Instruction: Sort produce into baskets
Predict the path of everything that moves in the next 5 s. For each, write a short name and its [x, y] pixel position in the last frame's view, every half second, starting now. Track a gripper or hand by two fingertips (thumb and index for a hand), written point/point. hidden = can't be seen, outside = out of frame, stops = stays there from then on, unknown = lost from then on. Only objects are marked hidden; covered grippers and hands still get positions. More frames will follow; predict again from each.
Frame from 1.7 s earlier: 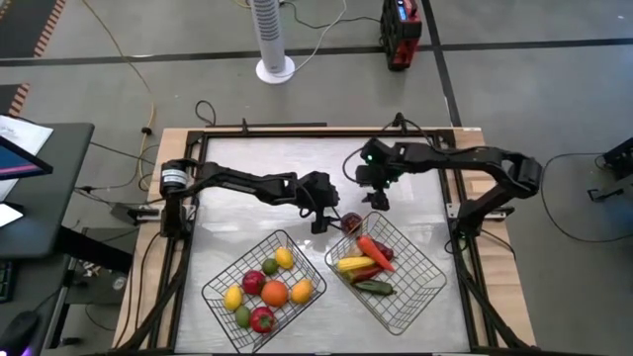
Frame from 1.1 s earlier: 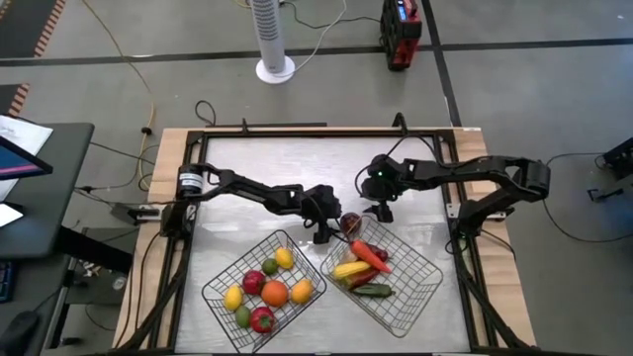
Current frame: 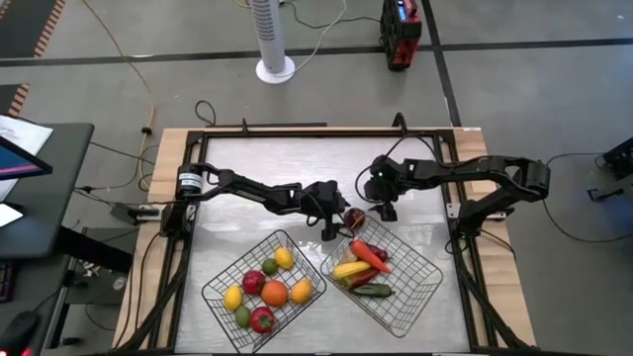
dark red round fruit: [355, 220] [355, 219] [355, 218] [355, 216] [354, 215] [354, 213] [351, 212] [344, 214] [324, 228] stops
robot's left gripper: [351, 207]/[351, 225] [351, 205]/[351, 224] [351, 205]/[351, 224] [348, 200]/[350, 219] [350, 200]/[352, 219] [352, 199]/[353, 218] [352, 199]/[353, 218] [353, 197]/[354, 217] [351, 195]/[353, 215] [350, 187]/[353, 207] [348, 188]/[349, 209]
robot's right gripper: [368, 210]/[366, 194] [374, 211]/[368, 195] [369, 213]/[361, 198] [366, 212]/[360, 196] [367, 216]/[360, 200] [365, 218]/[358, 202] [361, 216]/[354, 200] [359, 216]/[352, 199] [359, 216]/[352, 200] [356, 209]/[350, 192] [356, 208]/[350, 191]

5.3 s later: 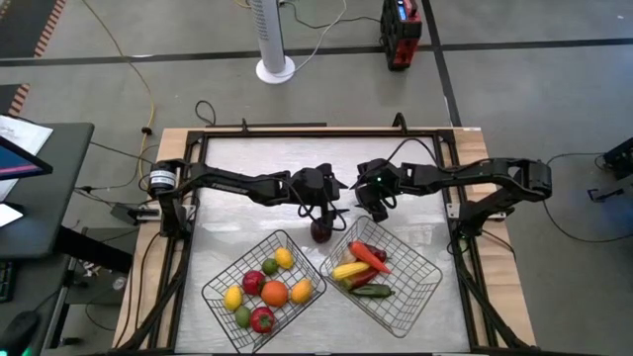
dark red round fruit: [321, 230] [321, 230] [321, 230] [320, 231] [320, 231] [315, 221] [310, 210] stops
robot's left gripper: [348, 188]/[350, 209] [348, 188]/[349, 209] [349, 186]/[350, 207] [320, 197]/[319, 217] [324, 214]/[319, 233] [328, 208]/[324, 227] [329, 179]/[329, 198] [301, 189]/[300, 208] [295, 193]/[295, 211] [302, 198]/[302, 215] [306, 193]/[308, 210]
robot's right gripper: [355, 206]/[350, 189] [354, 206]/[349, 189] [353, 208]/[348, 191] [351, 213]/[344, 196] [343, 203]/[337, 185] [342, 192]/[338, 174] [343, 192]/[339, 174] [340, 195]/[338, 178] [327, 204]/[324, 188] [318, 208]/[316, 191] [316, 205]/[314, 189]

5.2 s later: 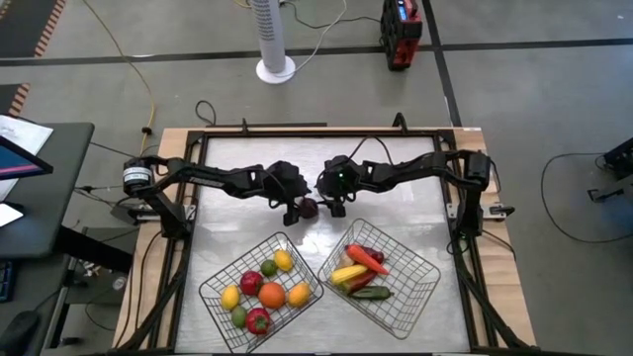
dark red round fruit: [308, 208] [304, 204] [304, 195] [313, 190] [312, 192] [314, 194] [333, 210] [343, 229] [343, 243] [325, 256] [292, 276]
robot's left gripper: [311, 191]/[312, 209] [311, 186]/[312, 204] [298, 180]/[300, 200] [298, 185]/[300, 202] [307, 187]/[309, 205] [317, 188]/[317, 207] [333, 200]/[330, 222] [343, 224]/[339, 247] [348, 234]/[343, 258] [335, 247]/[329, 270] [298, 271]/[292, 294]
robot's right gripper: [316, 206]/[314, 190] [315, 204]/[313, 187] [325, 199]/[324, 183] [324, 198]/[324, 182] [320, 202]/[319, 186] [322, 202]/[320, 184] [341, 219]/[339, 199] [350, 251]/[347, 230] [354, 258]/[352, 237] [337, 264]/[335, 243] [307, 285]/[300, 263]

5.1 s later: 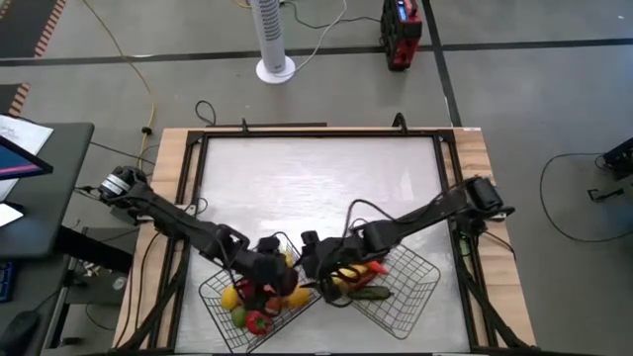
robot's left gripper: [287, 271]/[283, 294] [270, 260]/[267, 283] [267, 211]/[272, 235] [245, 186]/[252, 203] [238, 186]/[245, 200] [239, 194]/[243, 208] [243, 208]/[244, 223] stops
robot's right gripper: [302, 288]/[295, 267] [306, 274]/[300, 254] [340, 227]/[338, 205] [378, 195]/[381, 176] [389, 192]/[394, 176] [395, 193]/[400, 179] stops

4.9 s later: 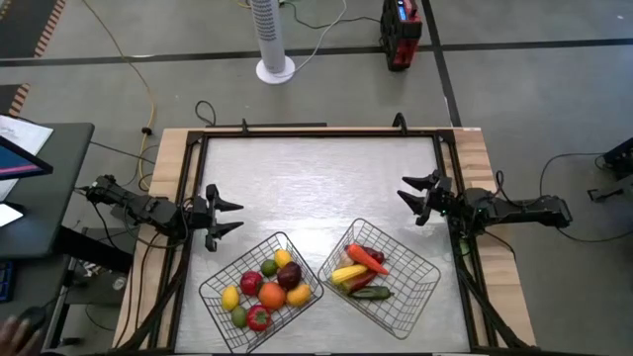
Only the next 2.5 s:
human hand: [1, 336]/[13, 317] [2, 335]/[17, 314] [3, 333]/[22, 311] stops

